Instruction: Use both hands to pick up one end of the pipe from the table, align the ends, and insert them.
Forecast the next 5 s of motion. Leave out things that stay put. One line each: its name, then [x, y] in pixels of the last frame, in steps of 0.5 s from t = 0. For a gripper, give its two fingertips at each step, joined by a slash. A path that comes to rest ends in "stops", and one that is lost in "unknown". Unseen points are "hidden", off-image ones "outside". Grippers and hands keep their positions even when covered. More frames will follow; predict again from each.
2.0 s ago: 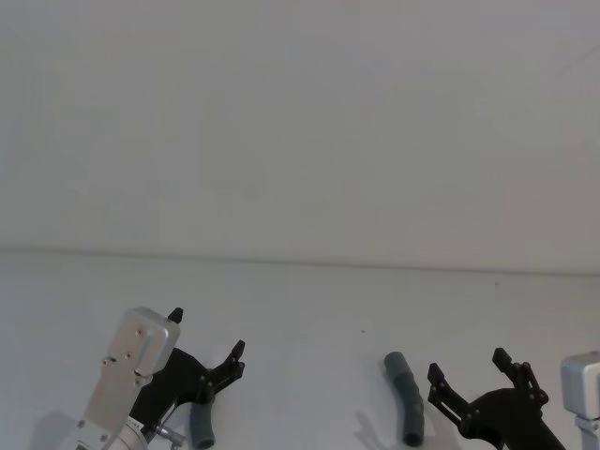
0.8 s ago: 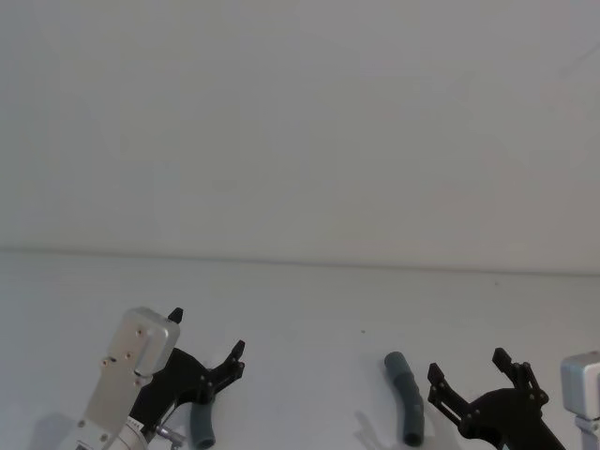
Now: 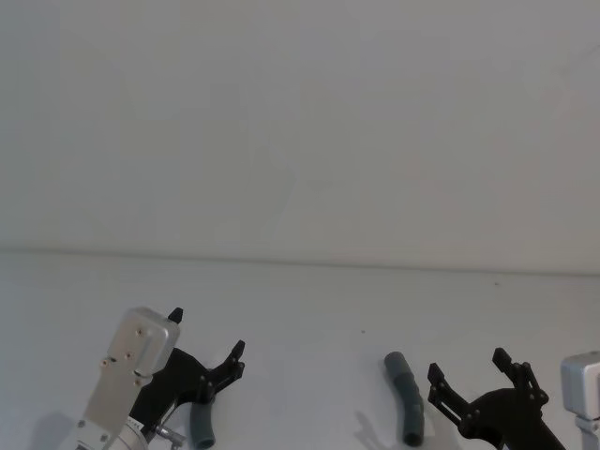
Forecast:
robot's left gripper: [184, 312]/[242, 345] [184, 312]/[242, 345] [180, 317]/[238, 349] [156, 335]/[216, 359] [152, 350]/[213, 370] [153, 360]/[212, 377] [161, 369]/[218, 386] [169, 370]/[226, 387] [173, 374]/[229, 390] [173, 377]/[229, 395] [176, 381]/[230, 400]

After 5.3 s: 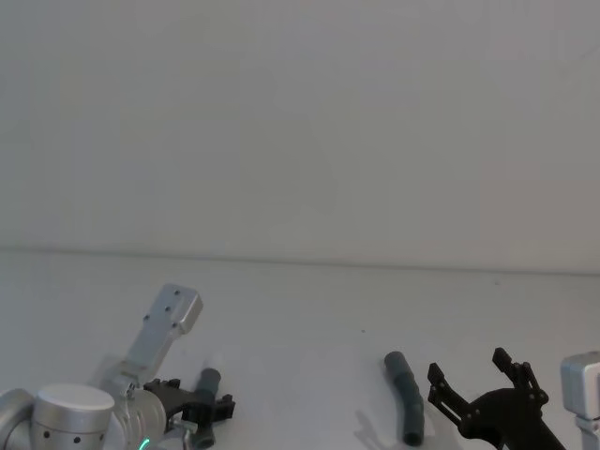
robot's left gripper: [180, 383]/[229, 400] [190, 386]/[222, 397] [192, 387]/[220, 397] [194, 388]/[217, 396] stops
robot's right gripper: [430, 367]/[493, 350] [430, 367]/[493, 350] [430, 367]/[493, 351] [430, 367]/[493, 350] [430, 367]/[493, 351] [426, 371]/[488, 353] [412, 379]/[471, 359] [399, 376]/[457, 359] [390, 387]/[447, 370] [387, 387]/[443, 371] [386, 393]/[442, 378]

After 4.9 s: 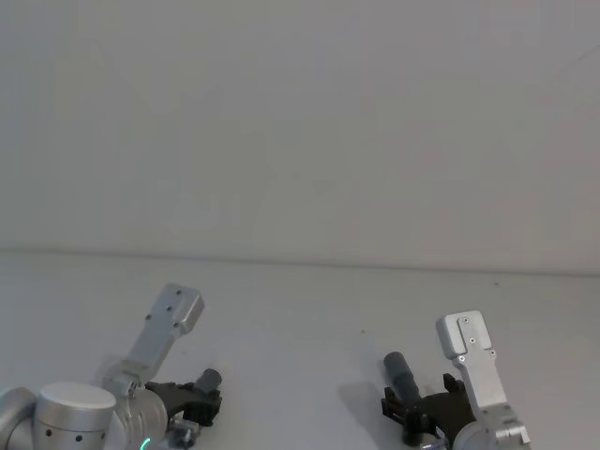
gray pipe with white connector: [197, 402] [197, 402] [197, 402] [197, 402] [210, 389] [223, 376] [238, 357] [249, 346] [248, 357] [239, 368] [234, 373]
gray corrugated pipe: [407, 397] [409, 397] [411, 397] [412, 397] [408, 390] [404, 383] [395, 377] [382, 378] [373, 387] [370, 392] [367, 397]
robot's left gripper: [196, 389]/[214, 396] [196, 389]/[214, 396] [196, 389]/[214, 396] [196, 389]/[214, 396] [198, 388]/[216, 395] [220, 370]/[236, 380] [244, 337]/[259, 351] [260, 331]/[272, 347] [259, 346]/[269, 365] [248, 363]/[255, 383] [240, 363]/[245, 383]
robot's right gripper: [386, 392]/[442, 377] [386, 399]/[442, 385] [396, 398]/[432, 389] [407, 396]/[422, 393] [408, 397]/[422, 394] [400, 385]/[413, 381] [386, 374]/[399, 368] [373, 380]/[385, 371] [367, 395]/[377, 383] [367, 399]/[376, 386] [361, 412]/[369, 397]

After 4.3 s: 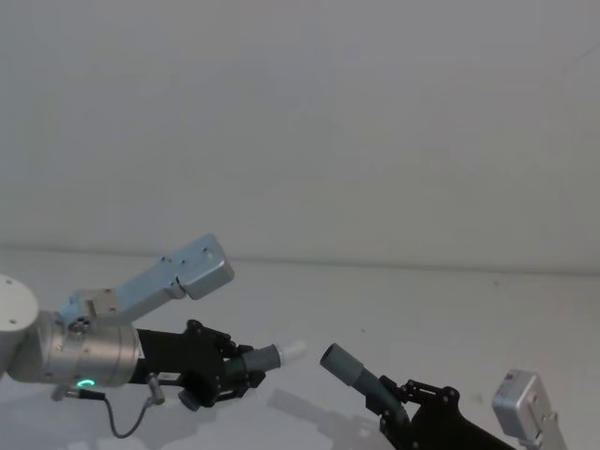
gray pipe with white connector: [241, 366] [236, 371] [232, 376] [228, 381] [229, 383] stops
gray corrugated pipe: [371, 390] [368, 395] [365, 399] [361, 401] [359, 398] [358, 401] [357, 403] [356, 401] [355, 403] [353, 405] [350, 406]
robot's left gripper: [254, 357]/[262, 376] [243, 365]/[248, 385] [239, 364]/[244, 384] [243, 374]/[247, 394] [243, 377]/[248, 397] [240, 376]/[245, 395] [243, 379]/[246, 399] [244, 378]/[247, 397] [245, 378]/[248, 398] [246, 379]/[248, 399] [244, 382]/[245, 402]
robot's right gripper: [367, 397]/[376, 385] [364, 406]/[372, 392] [358, 417]/[366, 402] [356, 409]/[364, 394] [354, 406]/[362, 391] [353, 413]/[360, 397] [351, 412]/[358, 396] [351, 411]/[358, 395] [350, 414]/[357, 397] [349, 416]/[355, 399] [345, 416]/[352, 399]

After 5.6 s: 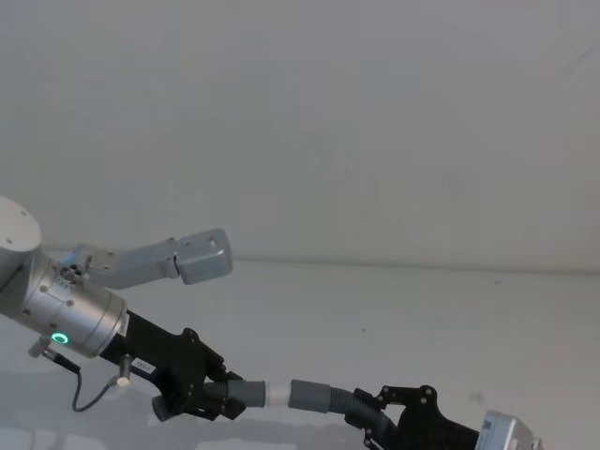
gray pipe with white connector: [225, 392] [228, 382] [236, 384] [245, 386] [250, 389] [248, 392] [244, 388] [241, 386] [240, 385] [239, 387] [227, 395]
gray corrugated pipe: [348, 407] [352, 408] [354, 410] [357, 413] [360, 413] [363, 410] stops
robot's left gripper: [240, 390]/[241, 410] [242, 380]/[243, 399] [254, 376]/[255, 396] [265, 381]/[266, 402] [267, 387]/[268, 408] [265, 389]/[267, 411] [259, 383]/[261, 404] [254, 380]/[257, 400] [254, 378]/[257, 399] [257, 380]/[259, 402] [243, 390]/[245, 413]
robot's right gripper: [345, 416]/[351, 399] [348, 418]/[354, 401] [350, 426]/[356, 407] [351, 427]/[357, 409] [356, 424]/[362, 406] [361, 419]/[367, 401] stops

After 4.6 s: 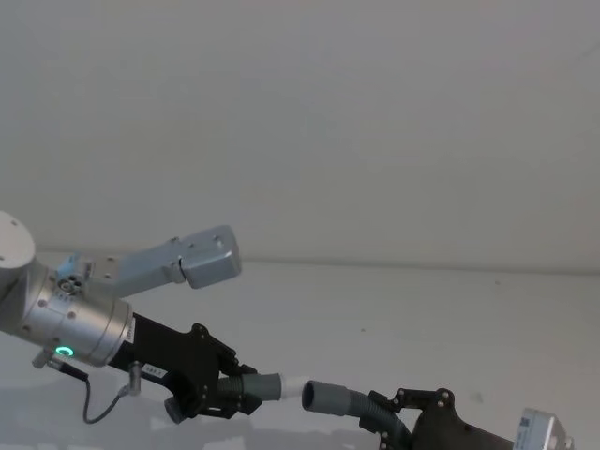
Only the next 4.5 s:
gray pipe with white connector: [238, 388] [224, 396] [219, 395] [221, 389] [227, 386] [233, 384] [236, 384] [239, 382] [242, 382] [245, 382]
robot's left gripper: [255, 382]/[257, 404] [239, 391]/[242, 414] [231, 390]/[234, 413] [237, 381]/[239, 403] [244, 377]/[246, 399] [249, 378]/[252, 400] [252, 377]/[255, 399] [255, 376]/[257, 398] [260, 376]/[262, 397] [262, 377]/[264, 398]

